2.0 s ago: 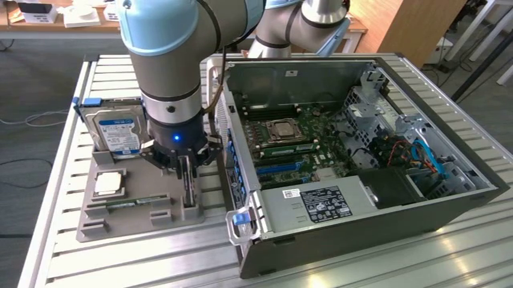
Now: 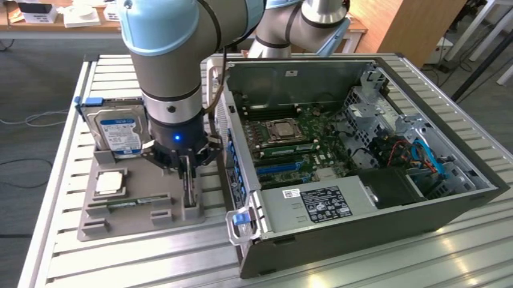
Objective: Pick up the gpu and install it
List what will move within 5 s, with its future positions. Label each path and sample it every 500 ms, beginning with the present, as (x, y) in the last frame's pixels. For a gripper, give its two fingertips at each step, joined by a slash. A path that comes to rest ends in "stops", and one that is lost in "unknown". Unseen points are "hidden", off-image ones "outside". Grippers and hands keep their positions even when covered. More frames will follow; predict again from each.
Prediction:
graphics card: (188, 173) (188, 173) (188, 173) (188, 173) (188, 173) (188, 172) (187, 160) (186, 149) (185, 140) (184, 130) (183, 120)
black two-finger gripper: (180, 178)/(195, 178) (181, 178)/(195, 178) (181, 178)/(195, 178) (181, 178)/(195, 178) (181, 178)/(196, 178) (181, 178)/(196, 177) (179, 165)/(194, 163) (177, 153)/(193, 152) (176, 144)/(192, 142) (175, 135)/(192, 133) (174, 124)/(191, 123)

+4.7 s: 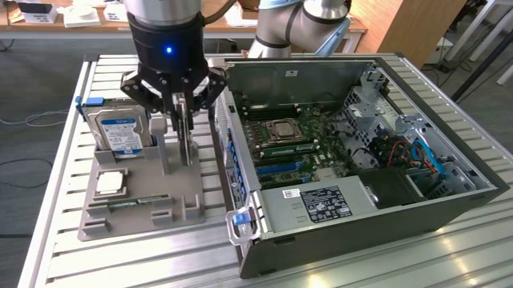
graphics card: (184, 126) (182, 115) (180, 102) (179, 89) (184, 85) (189, 81) (195, 77) (205, 75) (223, 75) (240, 74) (256, 74)
black two-finger gripper: (175, 131)/(192, 130) (173, 120)/(191, 118) (171, 108)/(190, 106) (170, 96)/(189, 94) (175, 92)/(194, 91) (181, 89)/(199, 87) (186, 85)/(205, 84) (196, 83)/(214, 81) (213, 82)/(231, 81) (229, 81)/(247, 80) (245, 80)/(262, 79)

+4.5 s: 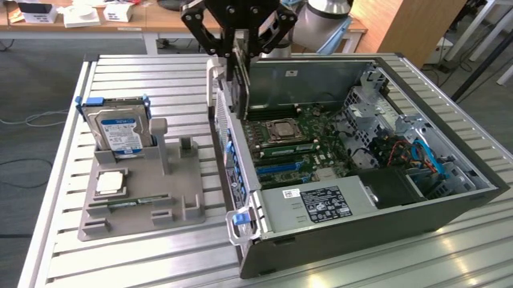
graphics card: (240, 74) (256, 74) (272, 74) (286, 74) (298, 74) (309, 74) (321, 74) (332, 74) (336, 74) stops
black two-finger gripper: (229, 81)/(247, 80) (245, 80)/(262, 79) (261, 80)/(278, 79) (275, 79)/(292, 78) (288, 79)/(305, 78) (301, 79)/(317, 77) (314, 79)/(330, 77) (326, 78)/(341, 77) (331, 78)/(346, 77) stops

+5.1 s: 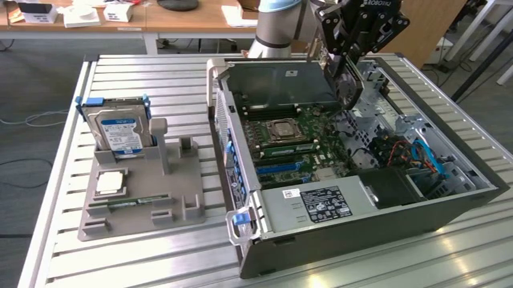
graphics card: (338, 74) (337, 78) (336, 81) (334, 85) (333, 87) (332, 89) (331, 91) (330, 91) (329, 90) (327, 90) (325, 89)
black two-finger gripper: (333, 78)/(348, 77) (332, 82)/(347, 81) (331, 86)/(345, 84) (330, 90)/(344, 88) (330, 92)/(343, 90) (329, 94)/(342, 93) (328, 96)/(342, 95) stops

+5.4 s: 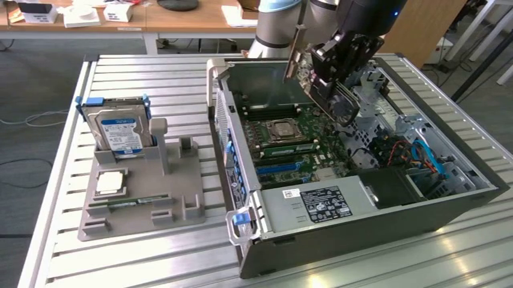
graphics card: (323, 88) (322, 89) (320, 89) (319, 90) (317, 90) (316, 92) (314, 93) (313, 94) (312, 95) stops

